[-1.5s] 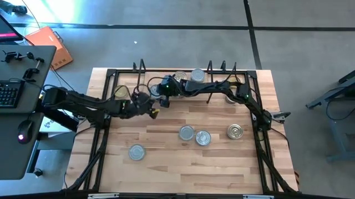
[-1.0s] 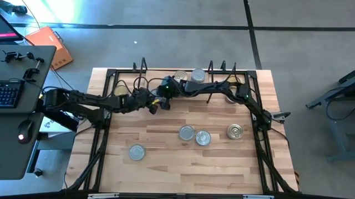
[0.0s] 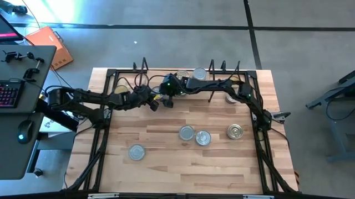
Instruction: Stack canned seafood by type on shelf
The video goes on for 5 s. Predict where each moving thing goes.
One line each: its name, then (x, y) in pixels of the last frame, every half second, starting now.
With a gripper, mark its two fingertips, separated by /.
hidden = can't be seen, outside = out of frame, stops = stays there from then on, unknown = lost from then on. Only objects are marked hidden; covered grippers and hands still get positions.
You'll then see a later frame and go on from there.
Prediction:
blue-silver pull-tab can: (157, 92) (157, 92) (156, 91) (158, 87) (163, 78) stops
plain grey-lidded can: (136, 152) (136, 152) (136, 152) (136, 152) (136, 152) (136, 152) (136, 152) (136, 152) (136, 152) (140, 151) (145, 150)
robot's left gripper: (154, 96)/(154, 96) (156, 93)/(156, 93) (158, 94)/(158, 94) (148, 107)/(148, 107) (148, 108)/(148, 108) (148, 108)/(148, 108) (144, 112)/(144, 112) (139, 112)/(139, 112) (150, 128)/(150, 128) (143, 151)/(143, 151) (133, 154)/(133, 154)
robot's right gripper: (161, 101)/(162, 89) (163, 95)/(167, 82) (159, 98)/(161, 87) (157, 91)/(158, 88) (161, 83)/(162, 81) (157, 82)/(158, 80) (175, 93)/(175, 91) (190, 132)/(190, 129) (196, 131)/(197, 128) stops

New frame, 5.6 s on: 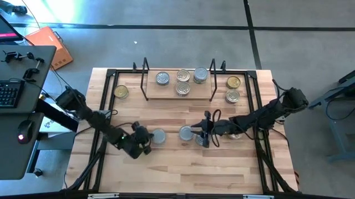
plain grey-lidded can: (158, 136) (160, 132) (160, 132) (163, 131) (167, 131) (168, 133) (167, 132) (167, 132) (170, 134) (170, 134) (165, 135)
robot's left gripper: (153, 135)/(153, 135) (160, 125)/(160, 125) (152, 130)/(152, 130) (155, 132)/(155, 132) (155, 133)/(155, 133) (156, 135)/(156, 135) (158, 135)/(158, 135) (160, 135)/(160, 135) (158, 132)/(158, 132) (154, 132)/(154, 132) (157, 135)/(157, 135)
robot's right gripper: (190, 131)/(191, 126) (179, 136)/(179, 123) (164, 135)/(163, 122) (162, 138)/(160, 126) (167, 136)/(165, 124) (169, 142)/(167, 129) (177, 133)/(177, 120) (172, 139)/(169, 127) (168, 138)/(166, 126) (178, 136)/(175, 124) (170, 142)/(167, 129)

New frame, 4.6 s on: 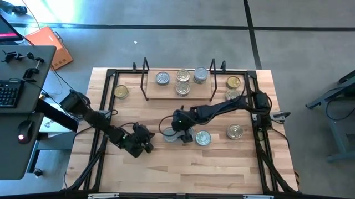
plain grey-lidded can: (170, 134) (164, 136) (161, 137) (158, 135) (158, 135) (158, 135) (161, 133) (165, 131) (185, 118) (198, 101) (199, 95)
robot's left gripper: (155, 134)/(155, 134) (157, 134)/(157, 134) (156, 131)/(156, 131) (149, 131)/(149, 131) (149, 135)/(149, 135) (151, 133)/(151, 133) (153, 129)/(153, 129) (146, 131)/(146, 131) (147, 131)/(147, 131) (163, 126)/(163, 126) (186, 102)/(186, 102)
robot's right gripper: (178, 137)/(175, 125) (168, 142)/(166, 130) (162, 143)/(161, 131) (163, 139)/(164, 129) (166, 139)/(165, 129) (160, 143)/(159, 129) (158, 144)/(157, 131) (163, 140)/(163, 128) (187, 122)/(192, 111) (195, 103)/(205, 98) (196, 98)/(206, 93)

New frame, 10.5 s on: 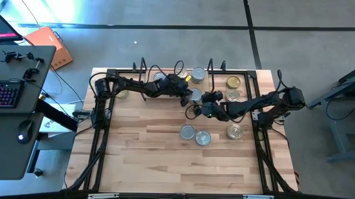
shiny silver pull-tab can: hidden hidden (177, 87) (181, 90) (181, 90) (182, 90) (183, 91) stops
robot's left gripper: (193, 92)/(193, 92) (185, 89)/(185, 89) (172, 83)/(172, 83) (178, 88)/(178, 88) (179, 82)/(179, 82) (172, 77)/(172, 77) (171, 78)/(171, 78) (167, 72)/(167, 72) (152, 101)/(152, 101) (144, 106)/(144, 106) (143, 97)/(143, 97)
robot's right gripper: (193, 100)/(205, 93) (192, 105)/(201, 96) (190, 106)/(195, 100) (191, 108)/(196, 102) (190, 109)/(195, 103) (193, 104)/(196, 100) (195, 100)/(198, 97) (191, 100)/(195, 96) (202, 116)/(205, 111) (214, 126)/(217, 121) (214, 126)/(217, 121)

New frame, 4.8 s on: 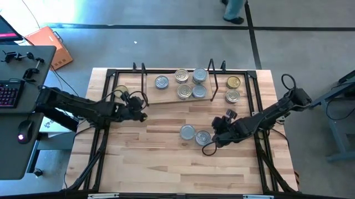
robot's left gripper: (144, 100)/(144, 100) (143, 93)/(143, 93) (141, 91)/(141, 91) (146, 106)/(146, 106) (145, 98)/(145, 98) (145, 96)/(145, 96) (150, 107)/(150, 107) (148, 110)/(148, 110) (153, 114)/(153, 114) (158, 116)/(158, 116) (162, 118)/(162, 118)
robot's right gripper: (215, 125)/(217, 121) (212, 126)/(215, 122) (212, 127)/(215, 122) (211, 126)/(214, 121) (211, 126)/(213, 121) (210, 126)/(213, 121) (191, 121)/(193, 116) (179, 98)/(182, 93) (182, 91)/(185, 88) (180, 91)/(182, 87) (178, 91)/(180, 88)

